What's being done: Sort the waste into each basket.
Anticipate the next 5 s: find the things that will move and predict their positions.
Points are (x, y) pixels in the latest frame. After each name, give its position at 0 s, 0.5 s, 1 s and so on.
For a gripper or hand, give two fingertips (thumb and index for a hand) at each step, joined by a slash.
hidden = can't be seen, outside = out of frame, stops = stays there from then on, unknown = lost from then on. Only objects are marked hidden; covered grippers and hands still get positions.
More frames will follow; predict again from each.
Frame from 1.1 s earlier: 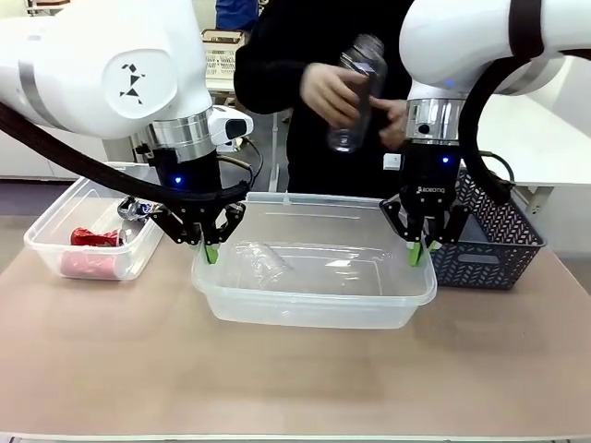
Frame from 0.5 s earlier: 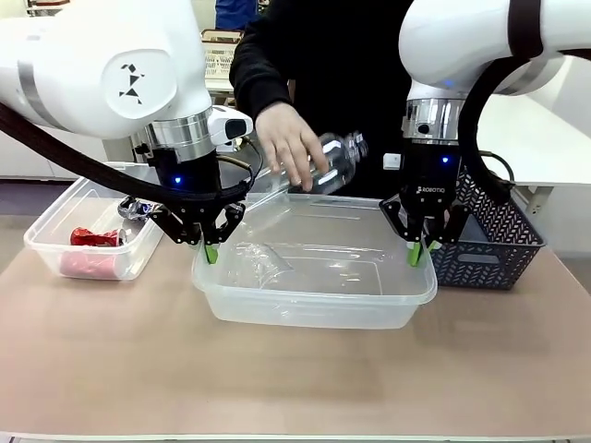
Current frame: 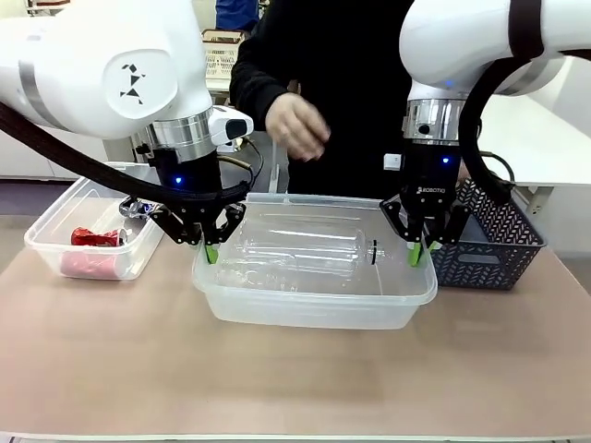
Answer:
clear plastic bin: (314, 261) (314, 261) (314, 261) (314, 261) (311, 253) (295, 213) (297, 212) (297, 213) (297, 209) (301, 216) (301, 217)
large clear plastic bottle: (307, 244) (307, 244) (307, 246) (307, 248) (306, 241) (296, 203) (298, 204) (296, 203) (295, 200) (295, 207) (296, 209)
blue-capped bottle with pink label: hidden (322, 125) (343, 286) (332, 290) (331, 287) (309, 239) (312, 244) (313, 245) (312, 242) (315, 249) (314, 251)
clear plastic cup: (257, 273) (261, 275) (258, 275) (257, 276) (255, 267) (248, 225) (252, 228) (253, 229) (252, 225) (256, 230) (256, 232)
hand on the left: (329, 136)/(323, 152) (336, 104)/(321, 117) (330, 220)/(319, 232) (243, 149)/(250, 169) (245, 149)/(251, 180) (239, 154)/(256, 197) (240, 155)/(260, 200) (240, 156)/(262, 203) (234, 153)/(261, 198) (242, 155)/(262, 203) (244, 157)/(262, 204)
hand on the right: outside (379, 123)/(391, 148) outside (368, 132)/(361, 148) (380, 136)/(358, 182) (371, 159)/(352, 202) (371, 159)/(355, 206) (371, 160)/(354, 208) (373, 159)/(356, 211) (367, 165)/(356, 219) (367, 167)/(356, 220)
robot's left gripper: (213, 259)/(210, 259) (213, 259)/(210, 259) (213, 259)/(210, 259) (213, 259)/(210, 259) (213, 253)/(210, 253) (213, 212)/(211, 213) (213, 213)/(210, 213) (221, 213)/(199, 213) (234, 197)/(202, 200) (237, 167)/(192, 177) (236, 170)/(191, 179)
robot's right gripper: (418, 266)/(415, 266) (418, 266)/(415, 266) (418, 266)/(415, 266) (418, 266)/(415, 266) (412, 256)/(409, 256) (382, 216)/(379, 216) (383, 212)/(381, 212) (398, 210)/(367, 209) (401, 179)/(361, 171) (400, 178)/(360, 164) (400, 180)/(359, 166)

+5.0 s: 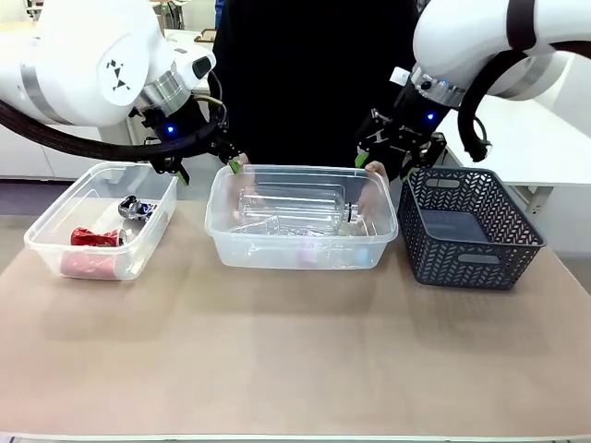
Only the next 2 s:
clear plastic bin: (301, 217) (302, 214) (296, 201) (231, 208) (211, 225)
large clear plastic bottle: (296, 209) (298, 205) (299, 193) (246, 203) (234, 221)
blue-capped bottle with pink label: (314, 251) (314, 246) (307, 233) (207, 221) (193, 236)
clear plastic cup: (256, 232) (258, 227) (256, 210) (219, 192) (207, 203)
hand on the left: (244, 157)/(262, 204) (245, 153)/(262, 200) (244, 145)/(249, 185) (247, 152)/(236, 175) (235, 168)/(227, 183)
hand on the right: (367, 167)/(356, 220) (368, 166)/(356, 218) (372, 162)/(351, 211) (282, 215)/(267, 236) (306, 182)/(299, 193)
robot's left gripper: (236, 170)/(191, 179) (236, 168)/(190, 178) (195, 162)/(142, 178) (195, 159)/(144, 181) (20, 80)/(34, 156)
robot's right gripper: (400, 180)/(359, 166) (401, 180)/(361, 166) (501, 195)/(466, 164) (506, 204)/(479, 165) outside

